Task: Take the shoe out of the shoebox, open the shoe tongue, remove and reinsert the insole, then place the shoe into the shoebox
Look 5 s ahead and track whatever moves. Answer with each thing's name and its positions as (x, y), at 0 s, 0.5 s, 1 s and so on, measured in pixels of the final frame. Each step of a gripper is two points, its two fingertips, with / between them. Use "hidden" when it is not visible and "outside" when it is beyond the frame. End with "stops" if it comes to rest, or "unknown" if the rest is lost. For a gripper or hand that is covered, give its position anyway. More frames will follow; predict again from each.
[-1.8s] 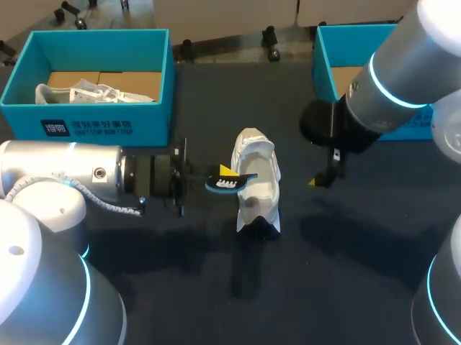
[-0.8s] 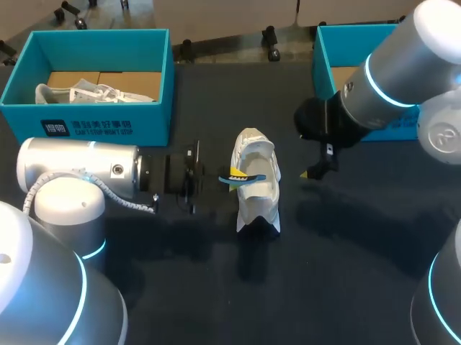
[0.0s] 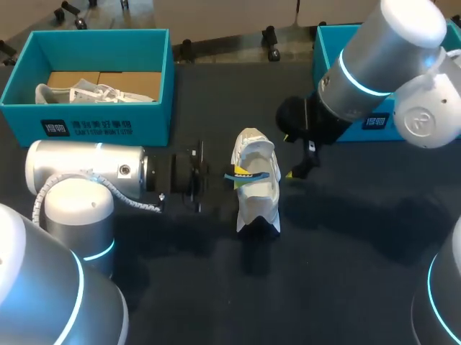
black and blue insole: (247, 178) (256, 178) (261, 178) (261, 181) (261, 185) (261, 186) (260, 187) (259, 186) (259, 185) (259, 183) (259, 181)
robot's left gripper: (251, 177)/(251, 180) (261, 177)/(260, 180) (269, 177)/(269, 179) (268, 179)/(268, 182) (264, 179)/(264, 182) (265, 179)/(265, 182) (265, 171)/(265, 185) (257, 180)/(257, 183) (259, 177)/(259, 180) (261, 171)/(261, 184) (259, 181)/(259, 184)
robot's right gripper: (291, 176)/(289, 143) (290, 178)/(289, 144) (289, 182)/(289, 149) (291, 192)/(291, 159) stops

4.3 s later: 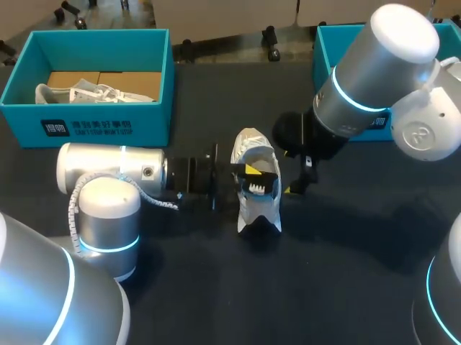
black and blue insole: (259, 184) (259, 182) (259, 179) (259, 177) (259, 176) (259, 174) stops
robot's left gripper: (260, 175)/(260, 183) (258, 182)/(258, 185) (260, 179)/(260, 182) (261, 171)/(260, 183) (257, 184)/(257, 188) (256, 178)/(256, 180) (257, 173)/(256, 182) (255, 182)/(255, 184) (261, 173)/(259, 186) (256, 185)/(256, 187) (256, 181)/(256, 183)

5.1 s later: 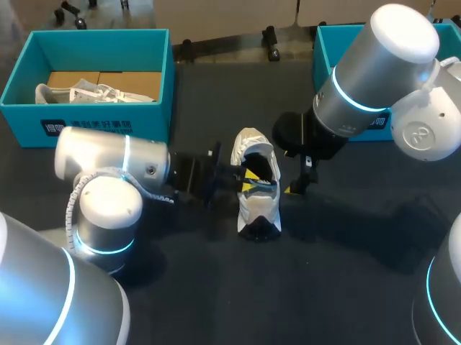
robot's left gripper: (257, 180)/(257, 183) (254, 184)/(254, 187) (254, 178)/(252, 185) (250, 166)/(243, 188) (244, 181)/(244, 182) (245, 177)/(244, 177) (244, 175)/(243, 175) (244, 174)/(244, 175) (246, 174)/(245, 175) (247, 176)/(247, 176) (251, 173)/(251, 173)
robot's right gripper: (290, 192)/(289, 158) (290, 192)/(289, 158) (290, 192)/(289, 158) (290, 192)/(289, 158) (290, 193)/(290, 160) (307, 187)/(309, 154) (320, 170)/(324, 137) (334, 163)/(342, 130) (336, 165)/(345, 131) (348, 167)/(355, 133) (376, 157)/(382, 124)

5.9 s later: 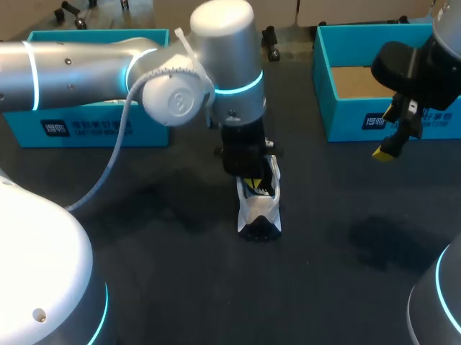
black and blue insole: (258, 175) (258, 177) (257, 181) hidden hidden hidden (257, 185) stops
robot's left gripper: (255, 185)/(254, 185) (256, 191)/(255, 191) (256, 199)/(255, 199) (260, 201)/(260, 201) (261, 207)/(261, 207) (263, 207)/(262, 207) (266, 177)/(265, 177) (264, 172)/(258, 173) (274, 172)/(241, 175) (271, 170)/(234, 172) (279, 149)/(241, 153)

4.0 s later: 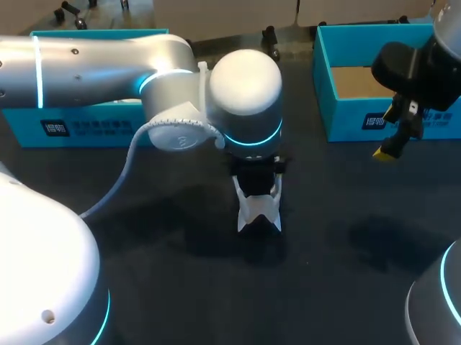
robot's left gripper: (274, 172)/(241, 175) (271, 170)/(234, 172) (279, 149)/(241, 153) (272, 137)/(244, 139) (264, 145)/(247, 146) (260, 157)/(243, 156) (257, 160)/(249, 161) (260, 160)/(249, 161) (263, 166)/(248, 169) (259, 148)/(224, 162) (253, 148)/(216, 163)

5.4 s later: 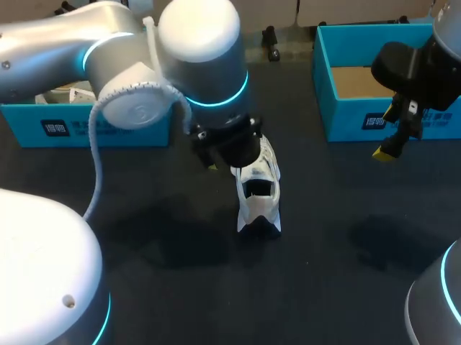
white sneaker: (256, 184) (256, 184) (256, 184) (256, 184) (256, 184) (256, 184) (256, 184) (256, 184) (254, 180) (248, 154) (241, 127)
robot's left gripper: (249, 144)/(215, 164) (246, 137)/(223, 166) (244, 148)/(237, 183) (246, 173)/(241, 210) (255, 190)/(255, 226) (258, 196)/(260, 230) (258, 203)/(260, 236) (258, 217)/(259, 233) (255, 225)/(255, 231) (250, 200)/(251, 206) (241, 174)/(240, 180)

